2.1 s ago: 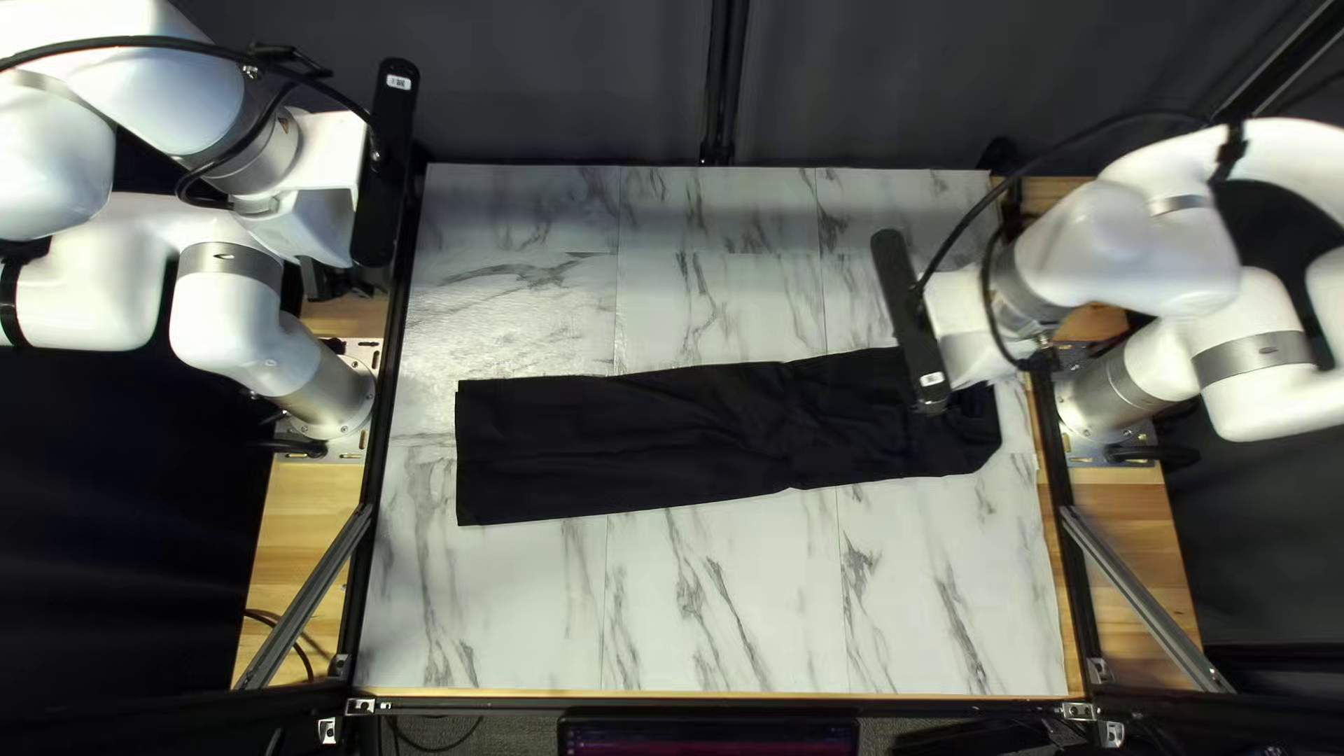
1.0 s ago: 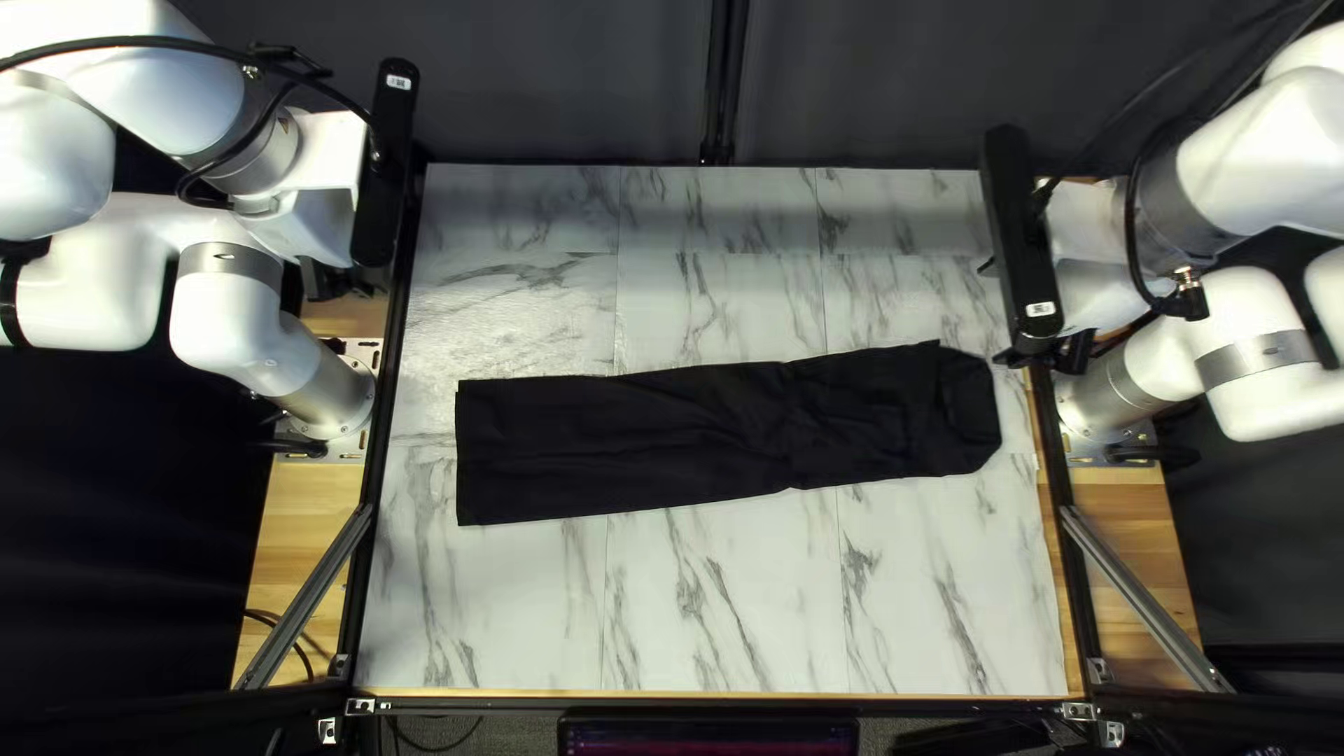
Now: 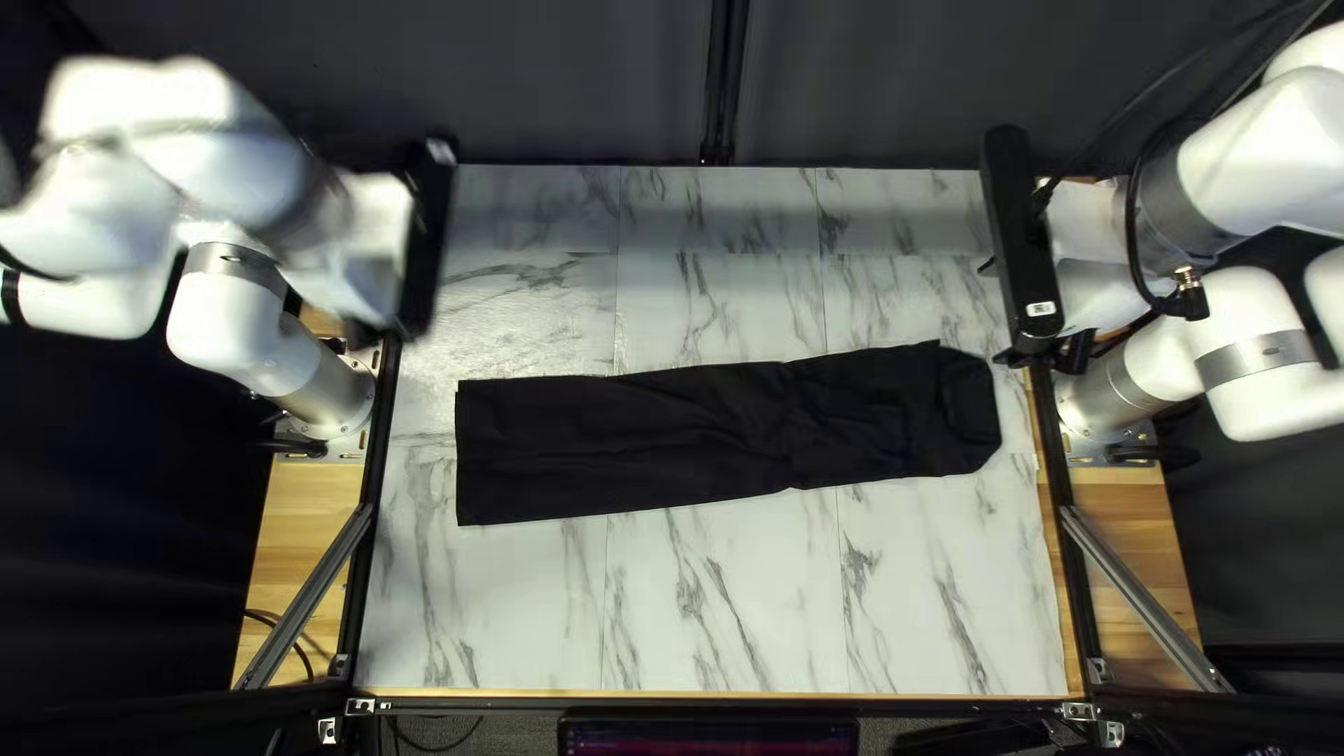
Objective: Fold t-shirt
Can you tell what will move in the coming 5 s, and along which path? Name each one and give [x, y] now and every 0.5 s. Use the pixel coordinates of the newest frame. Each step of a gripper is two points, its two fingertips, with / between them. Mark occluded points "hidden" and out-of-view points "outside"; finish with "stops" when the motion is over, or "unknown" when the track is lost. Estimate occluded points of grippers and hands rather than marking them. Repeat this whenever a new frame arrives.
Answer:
left gripper: [424, 250]/[399, 346] [443, 311]/[411, 415] [462, 372]/[423, 483] [483, 401]/[429, 490] [505, 420]/[434, 478] [515, 422]/[436, 462] [523, 423]/[441, 449] [532, 432]/[450, 440] [522, 431]/[443, 433] [514, 436]/[444, 440] [504, 440]/[451, 446]

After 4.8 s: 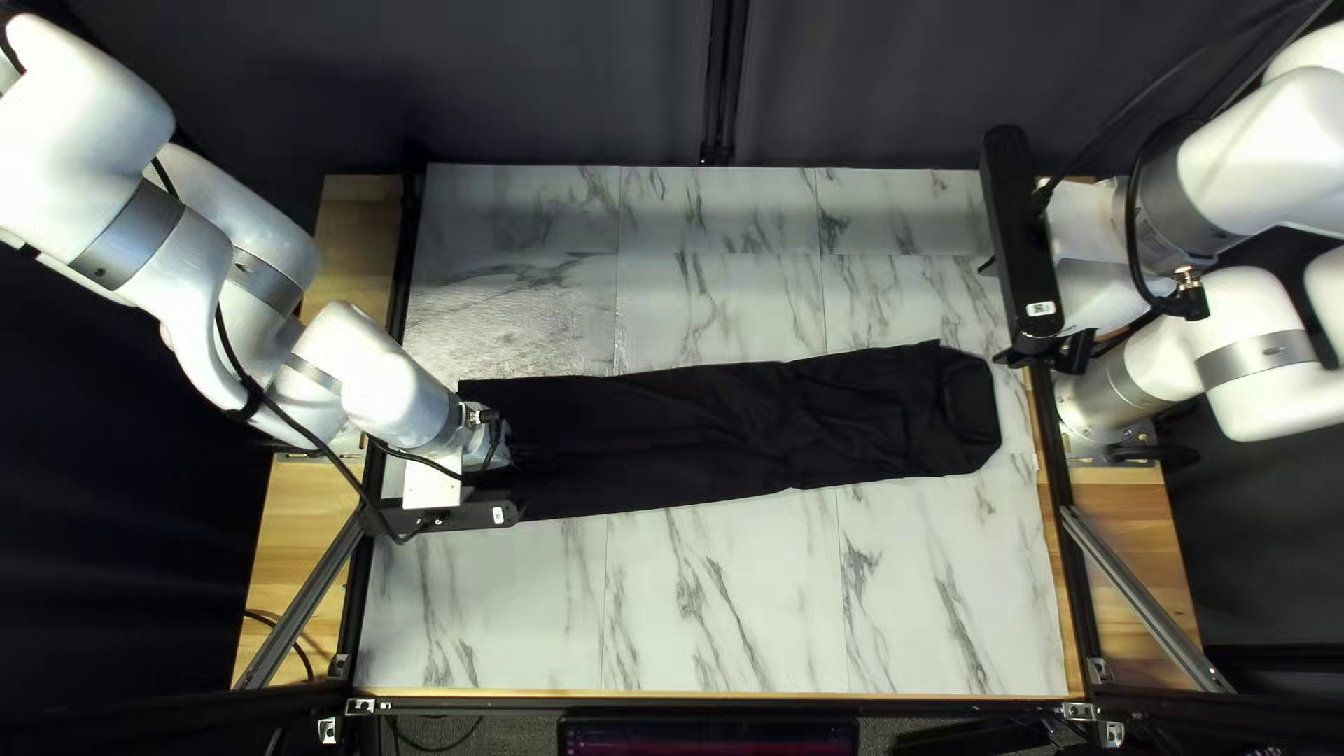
left gripper: [508, 439]/[445, 445] [496, 443]/[463, 447] [487, 447]/[479, 447] [487, 447]/[479, 447] [495, 446]/[487, 446] [510, 441]/[502, 441] [509, 442]/[497, 441] [502, 448]/[478, 445] [504, 449]/[473, 446] [494, 447]/[486, 447] [504, 448]/[496, 447]

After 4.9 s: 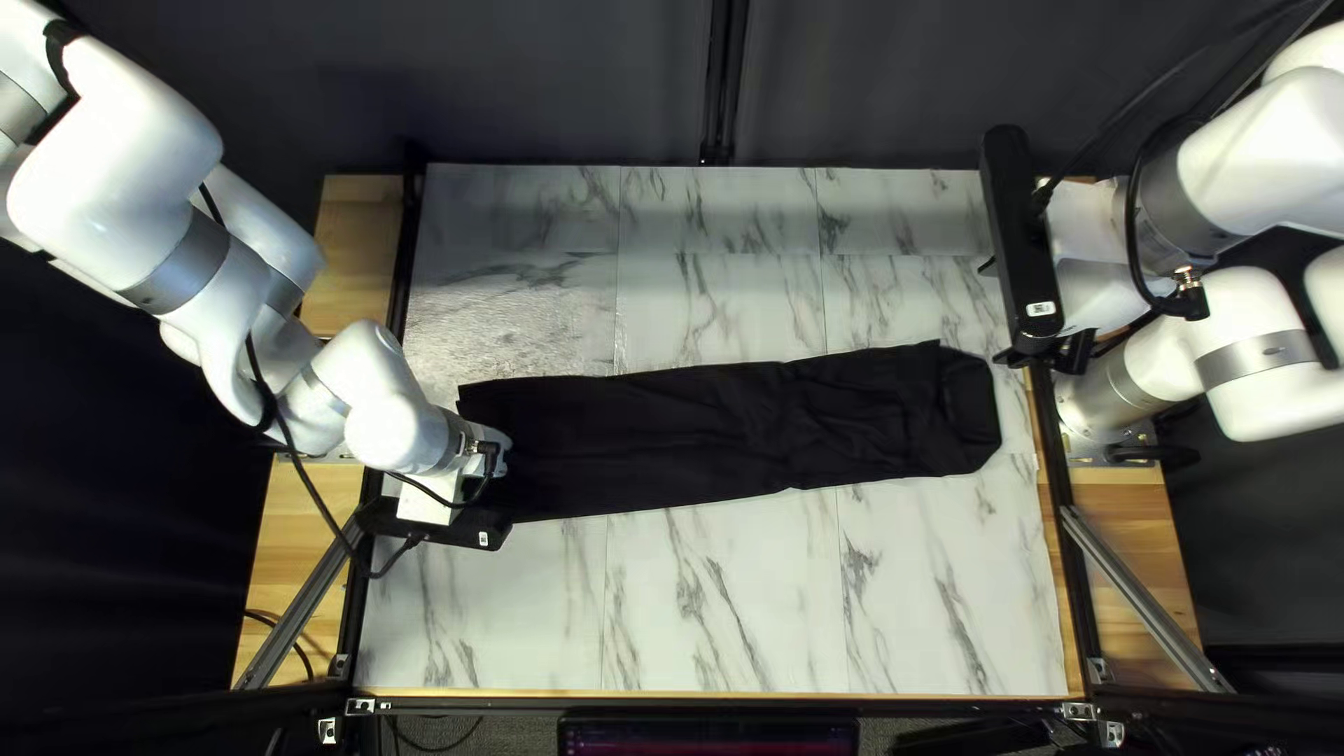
black t-shirt: [722, 433] [729, 432] [742, 430] [758, 428] [772, 426] stops
left gripper: [500, 447]/[491, 447] [531, 447]/[522, 445] [573, 435]/[565, 433] [638, 415]/[629, 413] [690, 416]/[682, 412] [707, 432]/[699, 428] [716, 441]/[708, 437] [714, 442]/[694, 431] [712, 442]/[680, 426] [710, 443]/[666, 420] [735, 486]/[673, 449]

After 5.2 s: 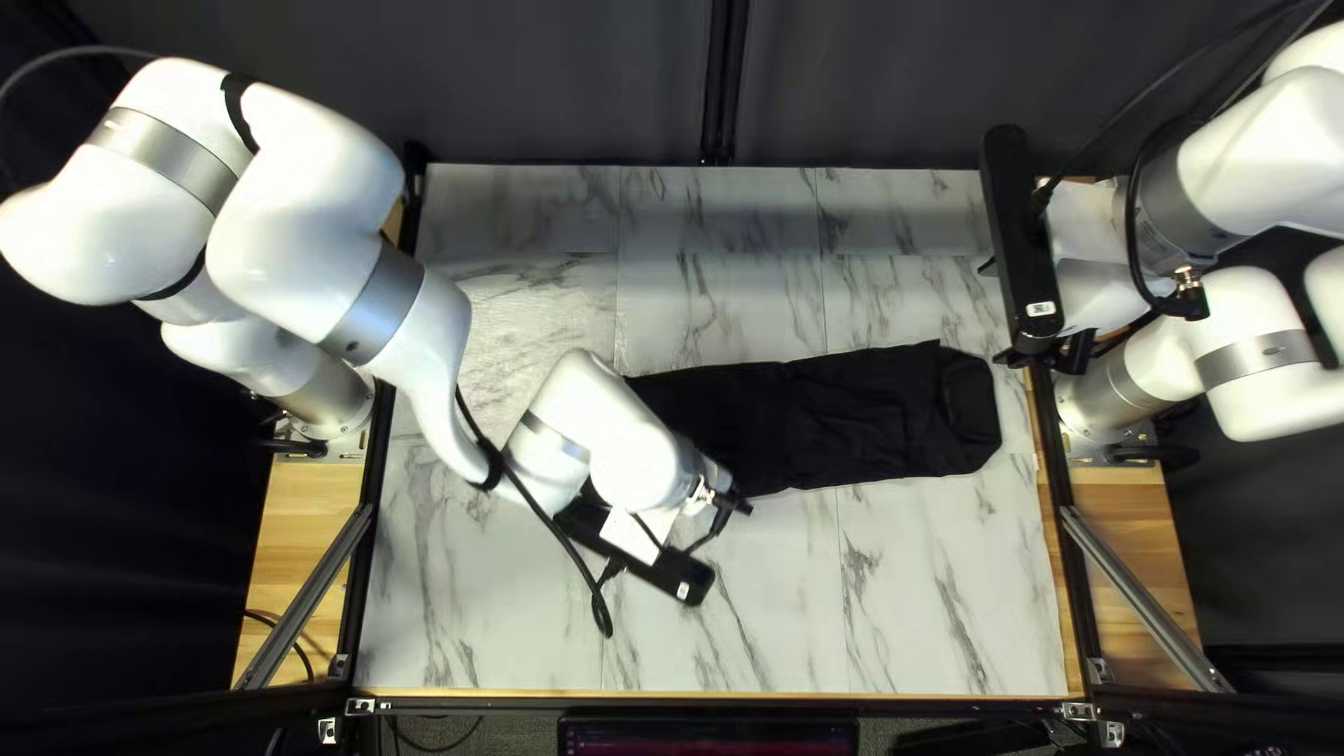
left gripper: [748, 508]/[676, 464] [736, 517]/[663, 472] [725, 526]/[650, 480] [700, 487]/[619, 452] [666, 418]/[576, 399] [632, 348]/[533, 347] [603, 302]/[506, 322] [578, 276]/[491, 320] [552, 250]/[476, 318] [531, 226]/[462, 304] [511, 202]/[448, 287]

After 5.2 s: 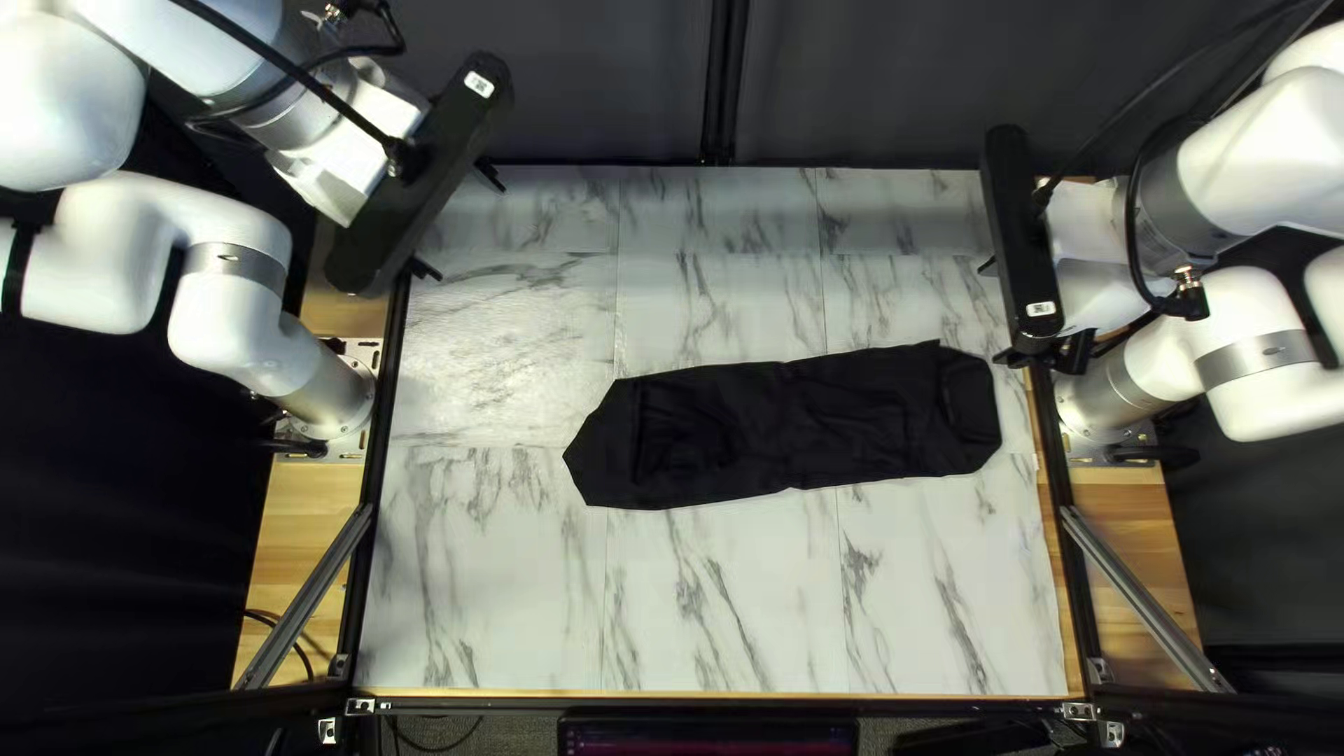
right gripper: [979, 271]/[993, 361] [916, 291]/[927, 379] [788, 390]/[805, 465] [748, 443]/[772, 512] [709, 456]/[735, 522] [672, 449]/[699, 512] [651, 452]/[676, 511] [657, 469]/[674, 508] [668, 476]/[675, 490] [676, 483]/[680, 492] [689, 501]/[693, 510]

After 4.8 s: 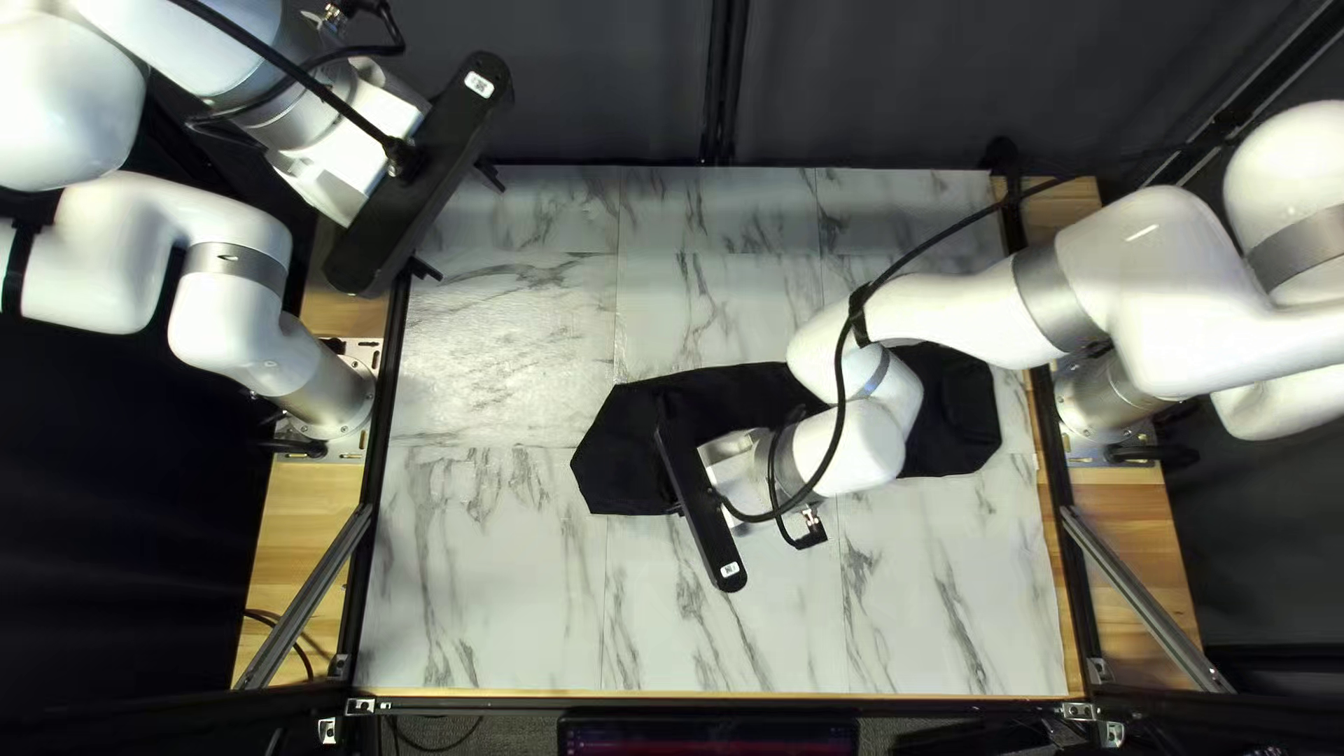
right gripper: [685, 498]/[689, 506] [695, 505]/[699, 514] [679, 487]/[684, 496] [662, 468]/[666, 477] [655, 467]/[659, 478] [650, 450]/[668, 495] [691, 466]/[717, 531] [702, 490]/[734, 554] [689, 496]/[714, 543] [674, 496]/[688, 521] [662, 494]/[667, 504]

